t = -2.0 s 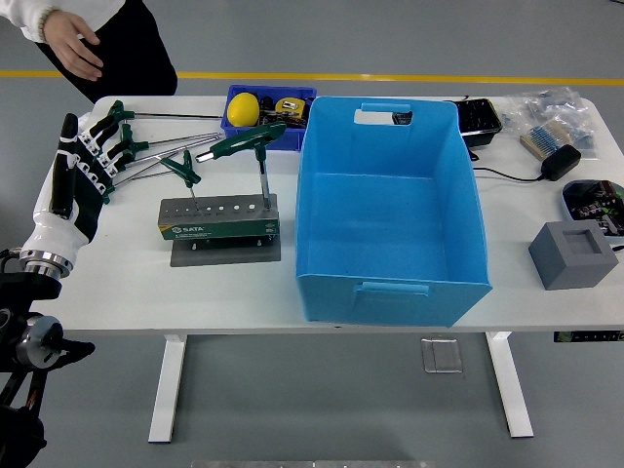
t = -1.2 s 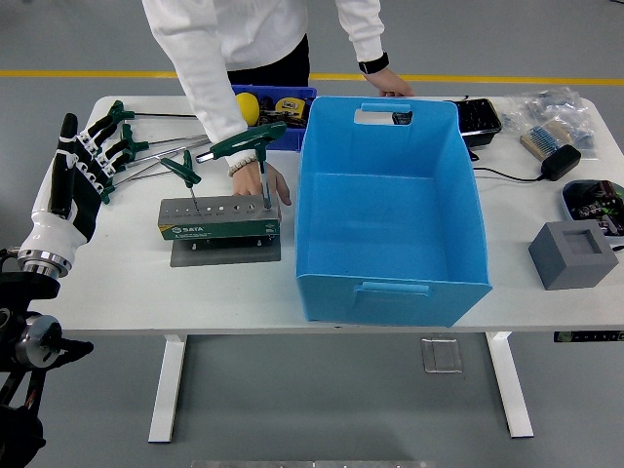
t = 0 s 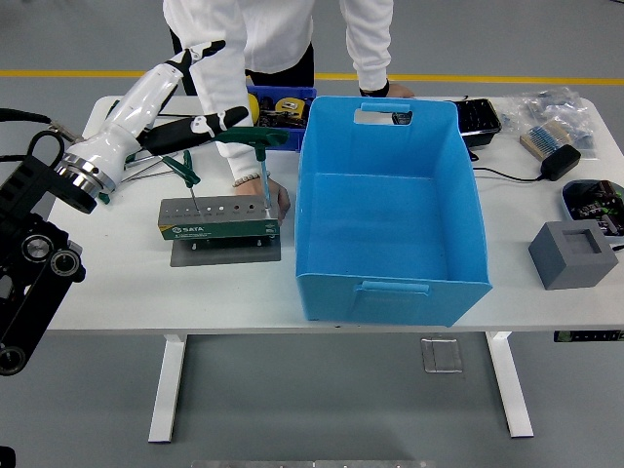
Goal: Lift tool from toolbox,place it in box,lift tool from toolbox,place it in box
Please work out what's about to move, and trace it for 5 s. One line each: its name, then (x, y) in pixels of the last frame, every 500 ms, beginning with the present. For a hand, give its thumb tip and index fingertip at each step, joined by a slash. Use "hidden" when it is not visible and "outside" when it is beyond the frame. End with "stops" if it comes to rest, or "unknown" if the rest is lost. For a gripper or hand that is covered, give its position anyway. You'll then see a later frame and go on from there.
large green T-handle hex key: (253, 159) (253, 159) (253, 159) (253, 159) (253, 159) (253, 159) (253, 159) (255, 159) (257, 153) (256, 142) (252, 120)
white and black robot hand: (246, 111)/(224, 43) (287, 162)/(267, 84) (299, 172)/(280, 108) (293, 169)/(268, 120) (288, 167)/(256, 123) (287, 167)/(250, 126) (287, 164)/(248, 128) (287, 165)/(248, 129) (292, 154)/(250, 121) (288, 136)/(248, 110) (268, 110)/(244, 87)

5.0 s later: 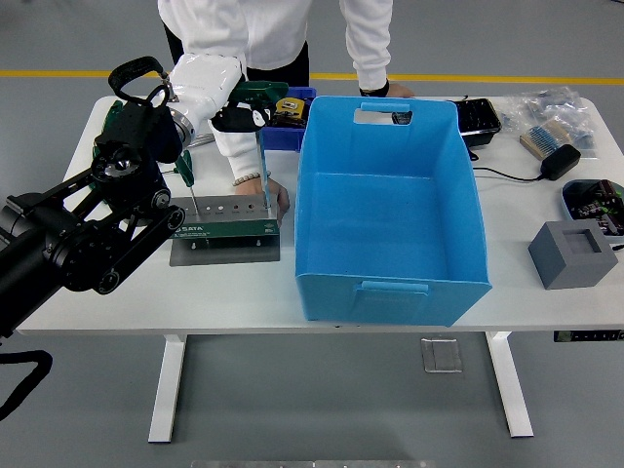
large green T-handle hex key: (252, 120) (248, 90) (278, 56) (405, 96) (424, 205) (421, 228) (464, 231) (458, 232) (458, 232) (394, 196) (354, 210)
white and black robot hand: (268, 110)/(244, 87) (260, 82)/(237, 57) (297, 43)/(265, 20) (419, 89)/(398, 55) (441, 207)/(429, 174) (437, 237)/(436, 187) (479, 163)/(481, 92) (431, 173)/(430, 104) (331, 160)/(323, 98) (217, 108)/(188, 72) (94, 95)/(85, 106)
human hand with bracelet on the left: (280, 222)/(267, 217) (278, 223)/(265, 217) (280, 221)/(269, 215) outside (232, 203)/(215, 216) stops
human hand with watch on the right: (386, 99)/(409, 99) (386, 99)/(409, 99) (386, 99)/(409, 99) (386, 99)/(409, 99) (386, 99)/(409, 99) (386, 99)/(409, 99) (371, 90)/(394, 99) (382, 105)/(407, 124) (473, 187)/(485, 217) (376, 164)/(390, 178) (324, 175)/(338, 188)

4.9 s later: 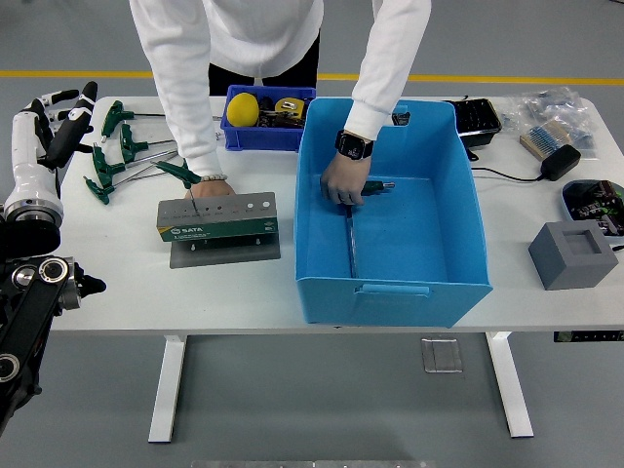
small green T-handle hex key: (184, 184) (184, 184) (184, 184) (184, 184) (184, 184) (184, 184) (186, 185) (189, 175) (189, 148) (214, 105) (326, 114)
white and black robot hand: (93, 83)/(78, 93) (98, 142)/(114, 162) (118, 160)/(147, 181) (136, 171)/(172, 192) (146, 172)/(181, 194) (145, 169)/(177, 193) (152, 156)/(181, 183) (157, 136)/(186, 169) (151, 101)/(186, 136) (168, 47)/(220, 82) (291, 43)/(340, 87)
human hand with bracelet on the left: (234, 203)/(216, 216) (234, 203)/(216, 216) (234, 203)/(216, 216) (234, 203)/(216, 216) (234, 203)/(216, 216) (234, 203)/(216, 216) (235, 203)/(216, 216) (234, 200)/(214, 209) (182, 122)/(154, 129) outside outside
human hand with watch on the right: (325, 195)/(337, 203) (323, 96)/(340, 131) (325, 100)/(345, 135) (326, 102)/(348, 137) (326, 102)/(348, 137) (326, 102)/(348, 137) (326, 102)/(348, 137) (328, 102)/(349, 137) (351, 44)/(371, 72) (339, 28)/(347, 40) (279, 21)/(285, 30)

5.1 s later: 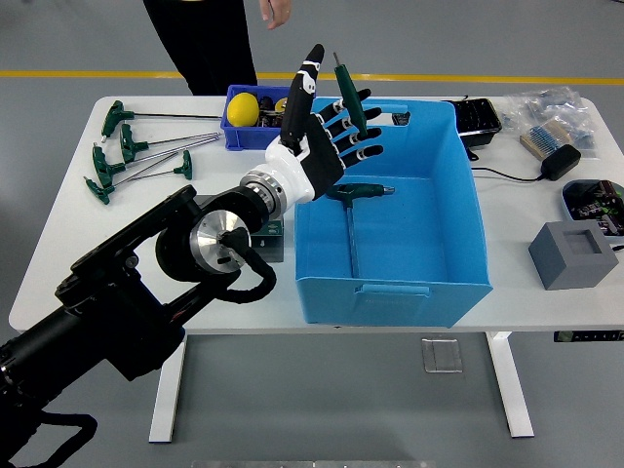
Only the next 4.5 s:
small green T-handle hex key: (352, 119) (381, 203) (381, 215) (420, 256) (413, 265) stops
white and black robot hand: (320, 45)/(369, 92) (382, 149)/(394, 188) (386, 147)/(381, 183) (405, 104)/(392, 141) (365, 69)/(367, 103) (228, 168)/(218, 155) (200, 205)/(181, 167) (183, 182)/(165, 140) (161, 153)/(142, 113) (168, 155)/(135, 108)
human hand with watch on the right: (265, 20)/(271, 28) (160, 8)/(172, 14) (1, 21)/(8, 24) outside outside outside outside outside outside outside

